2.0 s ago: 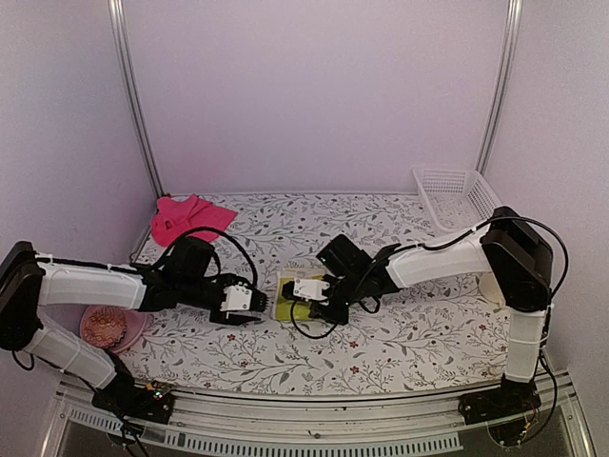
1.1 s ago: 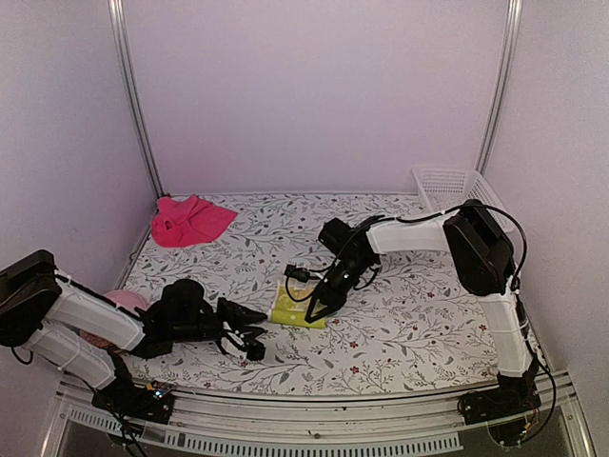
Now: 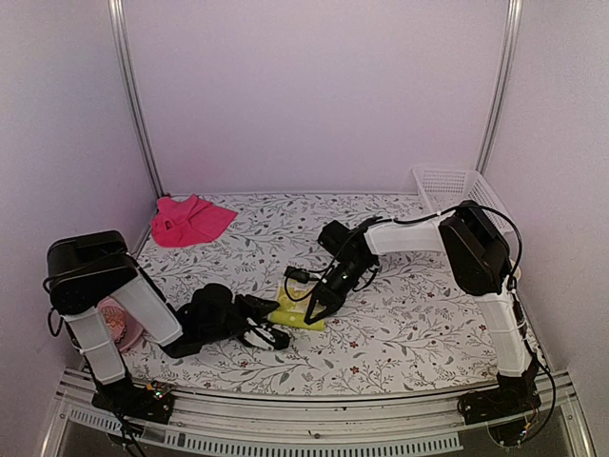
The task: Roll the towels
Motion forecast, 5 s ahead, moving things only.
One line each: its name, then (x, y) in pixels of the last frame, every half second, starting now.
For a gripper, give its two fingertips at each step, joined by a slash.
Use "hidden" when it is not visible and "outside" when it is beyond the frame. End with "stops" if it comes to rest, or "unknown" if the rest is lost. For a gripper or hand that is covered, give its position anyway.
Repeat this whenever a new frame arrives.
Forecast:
robot's left gripper: (277, 304)/(274, 319) (276, 313)/(276, 315) (282, 316)/(281, 319) (281, 319)/(280, 322) (281, 319)/(281, 322) (280, 316)/(278, 326) (263, 304)/(260, 332) (253, 298)/(252, 325) (271, 306)/(268, 331) (277, 301)/(275, 321) (277, 313)/(277, 315)
robot's right gripper: (308, 322)/(309, 320) (308, 321)/(310, 318) (323, 305)/(326, 290) (334, 339)/(335, 313) (316, 335)/(317, 313) (311, 323)/(311, 318) (307, 326)/(308, 323) (307, 319)/(308, 317) stops

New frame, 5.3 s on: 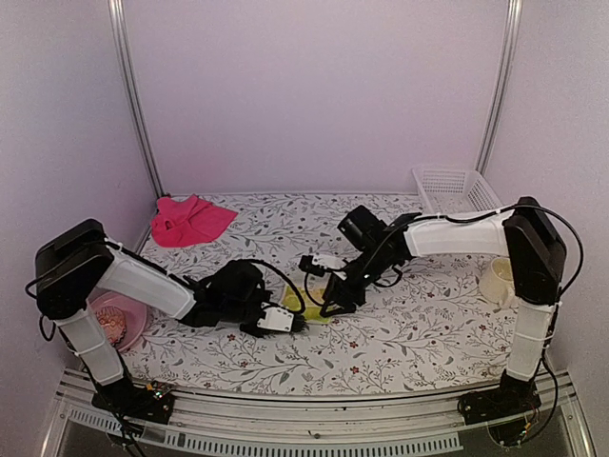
robot's left gripper: (283, 313)/(282, 317) (286, 313)/(285, 316) (289, 313)/(288, 316) (288, 313)/(288, 316) (288, 313)/(287, 316) (266, 300)/(263, 324) (254, 300)/(254, 324) (268, 303)/(267, 325) (280, 296)/(280, 317) (281, 306)/(279, 327) (283, 316)/(283, 319)
robot's right gripper: (322, 315)/(325, 301) (335, 342)/(336, 316) (319, 332)/(320, 306) (317, 326)/(318, 302) (315, 314)/(315, 302) (310, 320)/(310, 313) (305, 319)/(306, 312) (303, 317)/(304, 311) (304, 321)/(305, 317) stops

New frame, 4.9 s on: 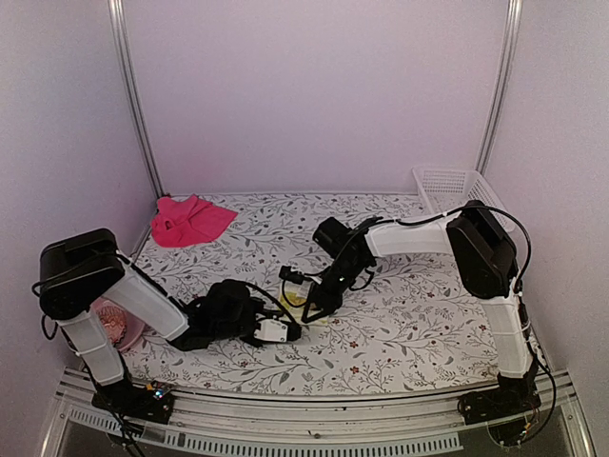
yellow-green patterned towel: (301, 305) (306, 305) (318, 305) (317, 303) (314, 302) (305, 303) (297, 305) (293, 304) (295, 304) (296, 303) (300, 301)
robot's left gripper: (282, 315)/(282, 317) (292, 314)/(291, 317) (294, 311)/(293, 314) (294, 309)/(294, 312) (293, 309)/(293, 311) (273, 291)/(273, 308) (257, 287)/(258, 311) (267, 297)/(266, 322) (280, 300)/(278, 318) (285, 299)/(285, 307) (290, 299)/(290, 300)
robot's right gripper: (304, 322)/(306, 317) (322, 322)/(324, 308) (338, 328)/(340, 306) (325, 325)/(326, 301) (319, 312)/(319, 303) (316, 313)/(317, 308) (303, 314)/(304, 309) (296, 313)/(298, 310) (296, 311)/(299, 308) (299, 308)/(301, 306) (300, 307)/(305, 302)

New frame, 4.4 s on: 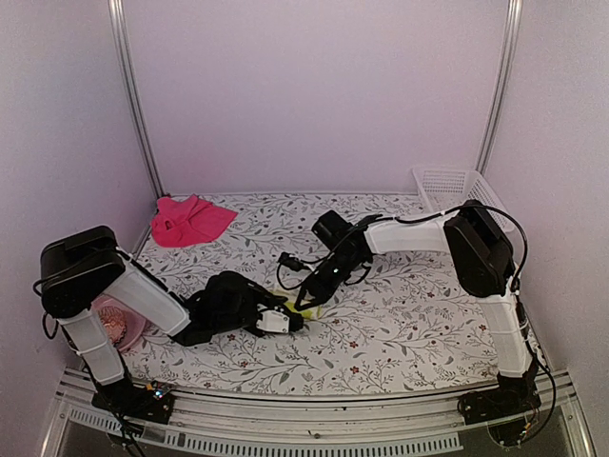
yellow-green patterned towel: (296, 304) (299, 301) (303, 299) (305, 297) (307, 296) (307, 296) (308, 296) (308, 295) (307, 297) (319, 276) (371, 232)
robot's left gripper: (285, 299)/(284, 308) (290, 300)/(290, 301) (293, 297)/(293, 300) (294, 296)/(294, 300) (296, 295)/(296, 299) (297, 295)/(296, 299) (297, 295)/(297, 299) (299, 294)/(298, 298) (299, 292)/(298, 299) (290, 253)/(288, 295) (247, 264)/(249, 301)
robot's right gripper: (298, 308)/(301, 306) (300, 307)/(304, 303) (302, 305)/(312, 295) (312, 296)/(323, 287) (310, 300)/(320, 294) (312, 295)/(324, 287) (312, 296)/(324, 289) (309, 298)/(317, 294) (312, 299)/(314, 298) (319, 292)/(320, 292) (387, 207)/(389, 207)

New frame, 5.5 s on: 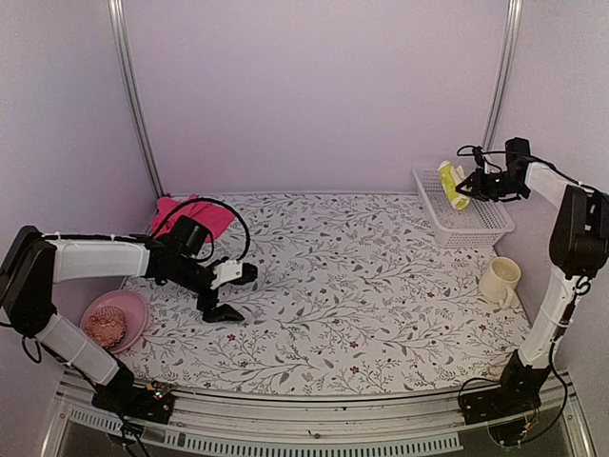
yellow-green patterned towel: (454, 186) (445, 217) (444, 220) stops
robot's right gripper: (457, 189)/(459, 190) (452, 226)/(454, 228) (447, 227)/(449, 229) (443, 232)/(453, 237) (449, 227)/(465, 231) (437, 210)/(451, 210) (442, 211)/(447, 211) (441, 219)/(445, 218) (440, 225)/(445, 225) (442, 228)/(449, 227) (444, 230)/(455, 229)

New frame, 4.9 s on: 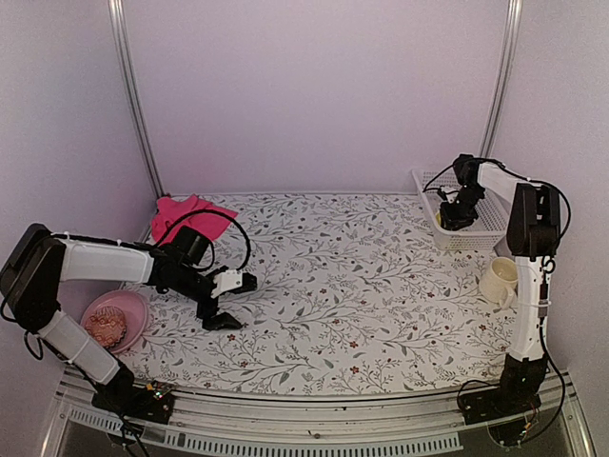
robot's left gripper: (241, 293)/(241, 326) (241, 293)/(241, 326) (241, 293)/(241, 326) (241, 293)/(241, 326) (241, 293)/(241, 326) (238, 288)/(239, 321) (199, 212)/(216, 235) (180, 219)/(199, 232) (181, 223)/(197, 235) (175, 220)/(190, 232) (183, 229)/(186, 231)
robot's right gripper: (444, 230)/(455, 229) (447, 235)/(455, 233) (448, 234)/(449, 234) (439, 232)/(440, 232) (434, 230)/(444, 231) (436, 203)/(456, 203) (410, 183)/(440, 176) (379, 222)/(404, 213) (357, 233)/(381, 219) (350, 247)/(373, 232) (345, 250)/(370, 234)

